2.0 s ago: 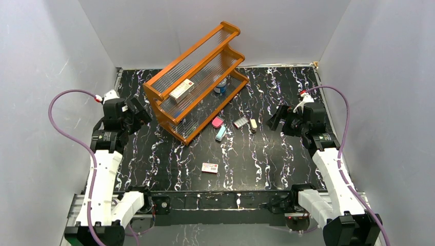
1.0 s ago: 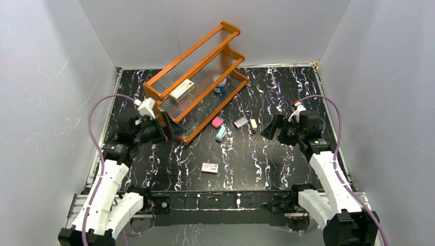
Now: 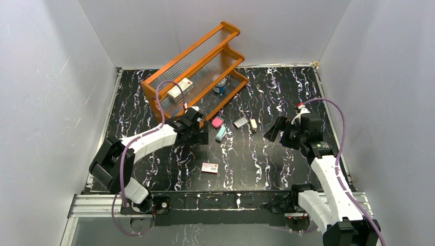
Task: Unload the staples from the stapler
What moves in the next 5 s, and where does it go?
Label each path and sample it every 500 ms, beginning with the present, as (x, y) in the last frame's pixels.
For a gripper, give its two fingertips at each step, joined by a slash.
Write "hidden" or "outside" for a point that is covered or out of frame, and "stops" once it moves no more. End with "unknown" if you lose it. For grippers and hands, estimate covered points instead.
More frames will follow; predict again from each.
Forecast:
orange wooden rack: (194, 80) (183, 74) (180, 72) (178, 67) (175, 63) stops
long white box: (180, 89) (164, 77) (160, 73) (158, 67) (156, 59) stops
round blue jar: (220, 86) (209, 84) (207, 83) (205, 81) (202, 78) stops
small dark blue block: hidden (159, 100) (158, 98) (156, 92) (154, 83) stops
light blue stapler: (221, 133) (221, 133) (221, 133) (221, 133) (221, 133) (221, 133) (221, 133) (221, 133) (221, 133) (215, 142) (209, 147)
robot's left gripper: (185, 141)/(204, 141) (149, 130)/(167, 123) (157, 134)/(173, 126) (154, 125)/(169, 116) (149, 117)/(163, 108) (172, 129)/(187, 124) (197, 147)/(213, 147) (208, 138)/(224, 140) (216, 135)/(225, 136) (216, 138)/(221, 140) (204, 146)/(212, 151)
robot's right gripper: (265, 135)/(281, 140) (266, 135)/(281, 141) (266, 136)/(282, 142) (265, 137)/(281, 142) (264, 137)/(279, 143) (257, 138)/(270, 143) (257, 139)/(270, 146) (261, 139)/(275, 147) (258, 141)/(272, 149) stops

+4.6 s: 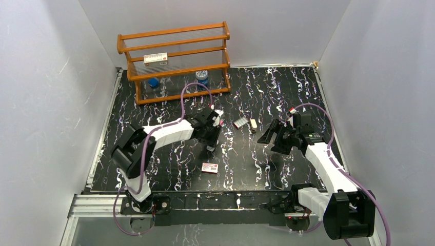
light blue stapler: (213, 144) (208, 149) (205, 152) hidden hidden (205, 152) hidden hidden hidden hidden (215, 149)
robot's left gripper: (211, 144)/(215, 146) (202, 147)/(212, 152) (188, 133)/(208, 137) (186, 141)/(203, 144) (197, 148)/(209, 155) (204, 142)/(214, 149) (204, 147)/(212, 154) (207, 148)/(211, 153) (211, 144)/(214, 147) (218, 149)/(220, 152) (221, 149)/(222, 153)
robot's right gripper: (259, 141)/(271, 148) (257, 142)/(270, 151) (257, 134)/(270, 142) (255, 135)/(267, 140) (256, 126)/(267, 136) (255, 127)/(265, 137) (256, 132)/(266, 142) (256, 140)/(267, 150) (254, 138)/(264, 147) (239, 146)/(250, 152) (224, 150)/(235, 155)

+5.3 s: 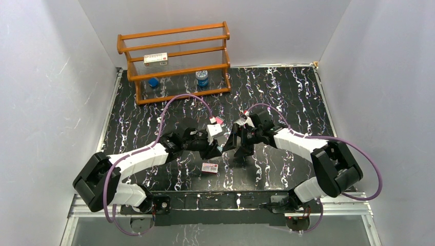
light blue stapler: (215, 148) (215, 147) (214, 144) (213, 142) (210, 141) (207, 141) hidden hidden hidden hidden hidden
robot's left gripper: (220, 150)/(222, 154) (220, 147)/(221, 151) (220, 144)/(222, 148) (220, 141)/(222, 144) (216, 137)/(219, 141) (210, 139)/(213, 143) (212, 138)/(214, 142) (222, 139)/(223, 143) (230, 149)/(230, 153) (233, 152)/(234, 157) (226, 150)/(227, 154)
robot's right gripper: (223, 150)/(234, 155) (223, 151)/(234, 157) (221, 149)/(232, 156) (218, 150)/(228, 157) (216, 149)/(226, 157) (220, 150)/(233, 157) (225, 145)/(238, 151) (246, 144)/(260, 152) (252, 149)/(268, 158) (258, 150)/(274, 160) (256, 150)/(271, 160)

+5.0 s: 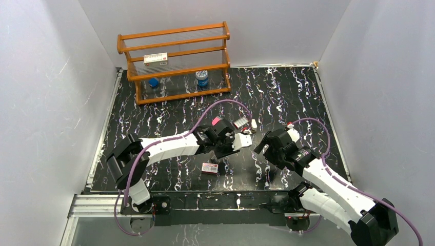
robot's left gripper: (227, 150)/(228, 154) (233, 152)/(234, 156) (224, 143)/(225, 148) (216, 143)/(218, 148) (219, 144)/(221, 149) (220, 144)/(222, 149) (220, 144)/(222, 149) (220, 145)/(222, 149) (220, 145)/(222, 150) (219, 144)/(221, 149) (214, 135)/(222, 150)
robot's right gripper: (256, 150)/(271, 160) (261, 148)/(276, 159) (259, 147)/(273, 158) (236, 142)/(247, 147) (221, 138)/(229, 141) (216, 139)/(224, 142) (217, 142)/(222, 143) (216, 142)/(219, 143) stops

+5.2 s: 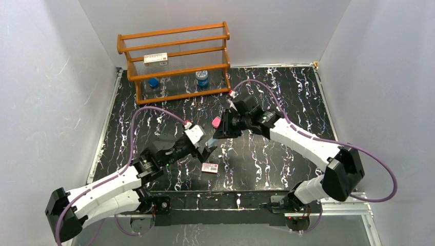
light blue stapler: (211, 143) (212, 136) (208, 132) (206, 129) stops
robot's left gripper: (204, 127)/(217, 145) (170, 120)/(190, 130) (145, 130)/(166, 130) (135, 129)/(157, 124) (128, 128)/(149, 122) (125, 127)/(147, 120) (129, 126)/(151, 119) (141, 123)/(163, 121) (151, 125)/(171, 126) stops
robot's right gripper: (214, 137)/(216, 137) (209, 130)/(212, 130) (202, 125)/(204, 125) (199, 124)/(202, 124) (197, 124)/(200, 123) (193, 125)/(202, 122) (200, 114)/(218, 110) (255, 122)/(272, 126) (251, 126)/(263, 126) (250, 127)/(260, 126) (254, 126)/(258, 126)

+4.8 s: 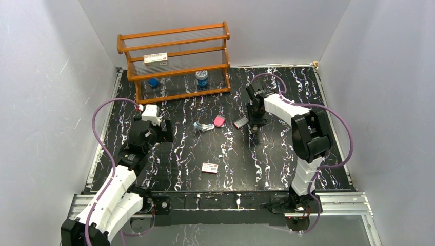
small cream stapler: (254, 126) (252, 136) (244, 149) (234, 159) hidden hidden (235, 165) (235, 165) (235, 165) hidden hidden
robot's left gripper: (152, 126)/(172, 127) (155, 126)/(175, 128) (171, 125)/(188, 131) (176, 125)/(192, 131) (172, 124)/(188, 129) (170, 124)/(187, 129) (175, 126)/(190, 132) (210, 137)/(220, 145) (234, 152)/(238, 169) (236, 158)/(234, 173) (239, 161)/(237, 172)
robot's right gripper: (252, 127)/(258, 127) (256, 130)/(261, 130) (246, 158)/(250, 157) (239, 169)/(243, 166) (237, 165)/(239, 161) (236, 167)/(238, 163) (234, 157)/(243, 143) (251, 139)/(271, 141) (256, 145)/(272, 154) (257, 152)/(270, 164) (257, 153)/(270, 165)

